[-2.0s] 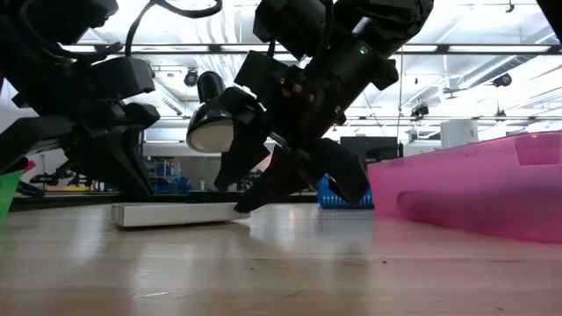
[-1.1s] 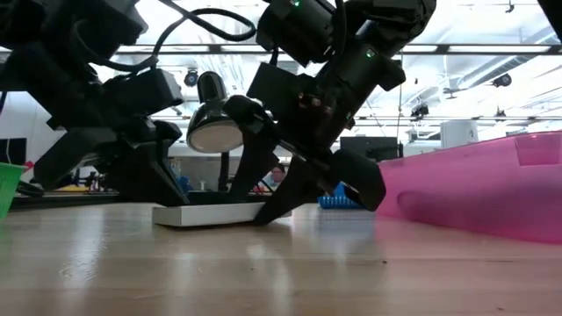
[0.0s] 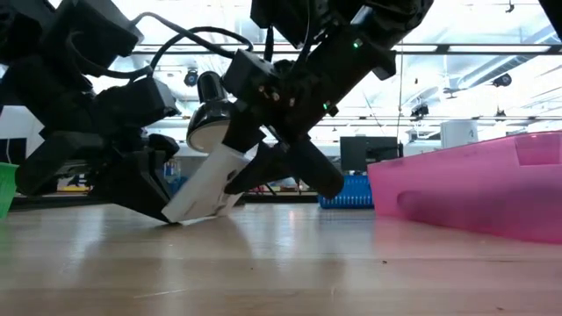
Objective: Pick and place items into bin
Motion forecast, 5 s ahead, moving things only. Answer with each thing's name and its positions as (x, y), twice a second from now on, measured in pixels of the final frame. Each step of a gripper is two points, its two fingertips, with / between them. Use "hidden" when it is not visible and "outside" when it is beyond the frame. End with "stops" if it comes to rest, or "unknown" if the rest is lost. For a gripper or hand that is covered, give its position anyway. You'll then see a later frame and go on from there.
flat white box: (207, 183) (212, 172) (252, 143) (292, 113) (324, 120) (341, 136) (348, 147) (353, 159) (350, 172) hidden hidden
robot's left gripper: (154, 263)/(154, 263) (158, 255)/(158, 255) (168, 206)/(168, 206) (171, 198)/(171, 198) (185, 181)/(185, 181) (190, 155)/(190, 155) (203, 137)/(203, 137) stops
robot's right gripper: (227, 190)/(216, 170) (225, 182)/(223, 177) (244, 169)/(242, 166) (294, 115)/(293, 113) (327, 119)/(327, 117) (339, 135)/(339, 134) (349, 151)/(348, 150) (352, 157)/(352, 155) (353, 159)/(351, 154) (347, 150)/(345, 144) (333, 128)/(334, 124)

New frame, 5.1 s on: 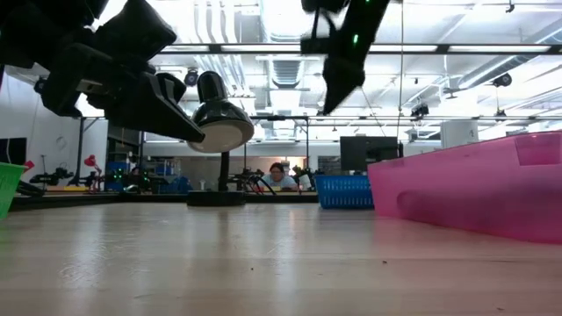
robot's left gripper: (201, 137)/(201, 137) (206, 128)/(206, 128) (206, 128)/(206, 128) (207, 127)/(207, 127) (221, 97)/(221, 97) (231, 64)/(231, 64) (163, 75)/(163, 75) (141, 83)/(141, 83) (141, 92)/(141, 92) (140, 89)/(140, 89) (141, 95)/(141, 95)
robot's right gripper: (326, 117)/(326, 115) (352, 36)/(351, 38) (438, 48)/(435, 51) (463, 21)/(459, 25) (455, 49)/(451, 52) (455, 58)/(451, 61) (454, 62)/(451, 64) (449, 69)/(446, 72) (465, 67)/(460, 70) (449, 69)/(446, 71) (448, 84)/(445, 86)

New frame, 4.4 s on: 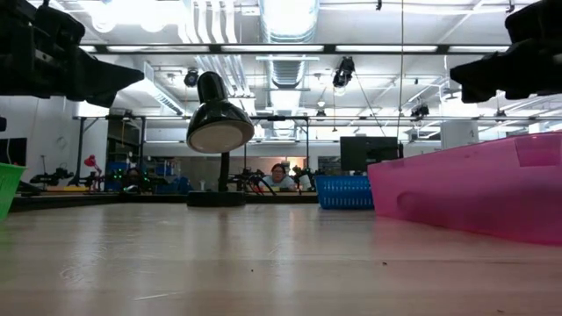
robot's left gripper: (140, 89)/(140, 89) (141, 94)/(141, 94) (141, 96)/(141, 96) (142, 107)/(142, 107) (143, 116)/(143, 116) stops
robot's right gripper: (454, 72)/(450, 74) (448, 83)/(445, 86) stops

